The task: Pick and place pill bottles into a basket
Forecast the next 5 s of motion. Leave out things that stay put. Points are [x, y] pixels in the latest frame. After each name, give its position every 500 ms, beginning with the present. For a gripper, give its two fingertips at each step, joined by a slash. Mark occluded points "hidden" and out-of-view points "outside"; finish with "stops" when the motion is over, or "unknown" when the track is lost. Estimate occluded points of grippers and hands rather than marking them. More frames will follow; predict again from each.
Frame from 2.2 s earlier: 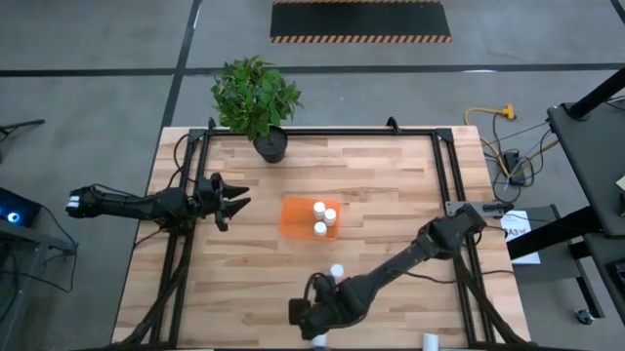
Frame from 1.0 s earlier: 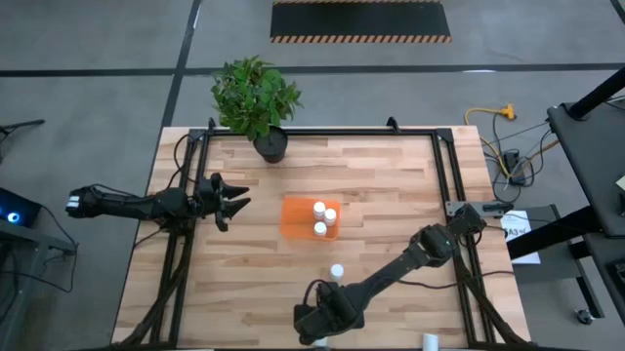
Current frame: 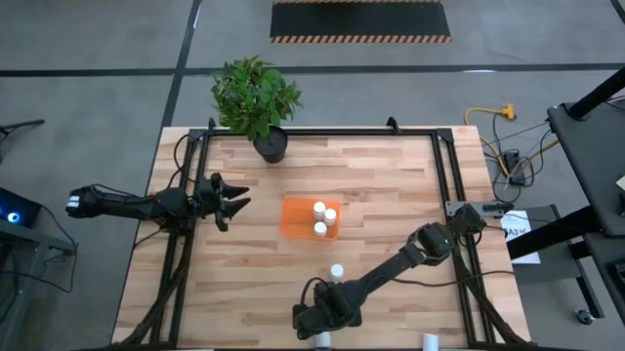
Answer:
white pill bottle: [322, 336] hidden [297, 280] [305, 278] [296, 281] [294, 281] [291, 286] stops
robot's right gripper: [317, 323]/[326, 323] [301, 304]/[309, 303] [290, 275]/[298, 272] [299, 273]/[306, 269] [290, 278]/[297, 272] [289, 281]/[297, 273] [284, 287]/[293, 275] [281, 296]/[291, 281] [343, 326]/[357, 320] outside outside

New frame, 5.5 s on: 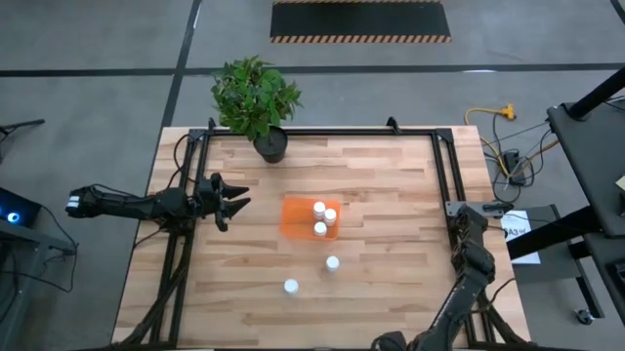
robot's right gripper: outside outside outside/[352, 349] outside/[338, 345] outside/[358, 347] outside outside outside outside outside outside

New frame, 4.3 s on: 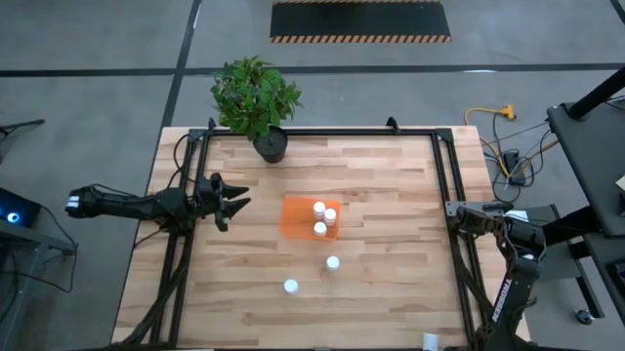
white pill bottle: [431, 344] [431, 344] [431, 344] [431, 344] [429, 343] [430, 333] [437, 310] [443, 286] [443, 266] [442, 247] [440, 228]
robot's right gripper: outside outside outside outside outside outside outside outside [402, 346]/[402, 346] [377, 325]/[377, 325] [368, 315]/[368, 315]

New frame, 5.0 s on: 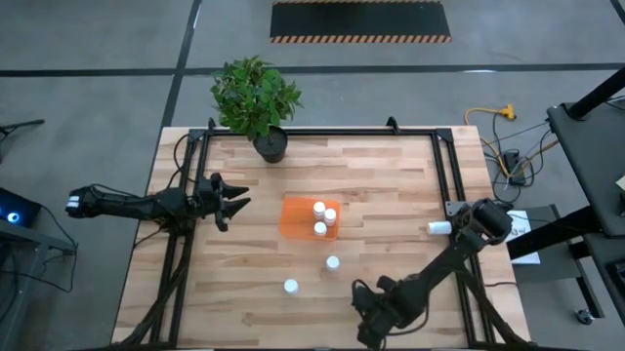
white pill bottle: [440, 228] [439, 220] [437, 212] [436, 207] hidden hidden hidden hidden hidden [437, 217] [436, 217]
robot's right gripper: [368, 315]/[368, 315] [352, 300]/[352, 300] [337, 280]/[337, 280] [366, 254]/[366, 254] [404, 239]/[404, 239] [425, 224]/[425, 224] [438, 218]/[438, 218] [431, 223]/[431, 218] [428, 223]/[429, 211] stops

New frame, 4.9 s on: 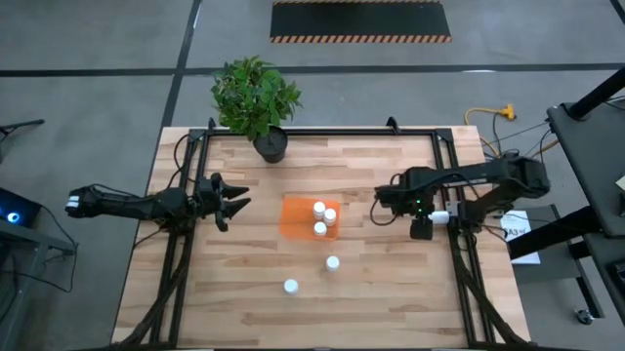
white pill bottle: [436, 217] [436, 214] [436, 213] [436, 213] [436, 215] [436, 216] [436, 217] [436, 217] [427, 215] [389, 203] [350, 192]
robot's right gripper: [424, 225]/[425, 213] [427, 225]/[427, 207] [431, 222]/[427, 204] [430, 221]/[426, 203] [431, 223]/[427, 205] [430, 226]/[427, 209] [431, 228]/[429, 211] [431, 223]/[429, 216] [423, 220]/[422, 213] [378, 199]/[382, 193] [346, 191]/[349, 184]

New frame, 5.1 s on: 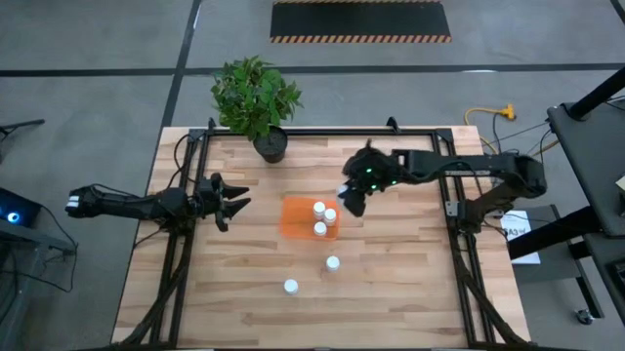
white pill bottle: [345, 194] [317, 200] [298, 204] [294, 207] stops
robot's right gripper: [340, 194]/[343, 187] [303, 200]/[304, 192] [296, 209]/[296, 201] [287, 207]/[288, 198] [287, 210]/[288, 202] [287, 210]/[288, 203] [289, 214]/[290, 201] [291, 215]/[291, 202] [301, 256]/[293, 238] [300, 277]/[291, 260] [297, 284]/[289, 265]

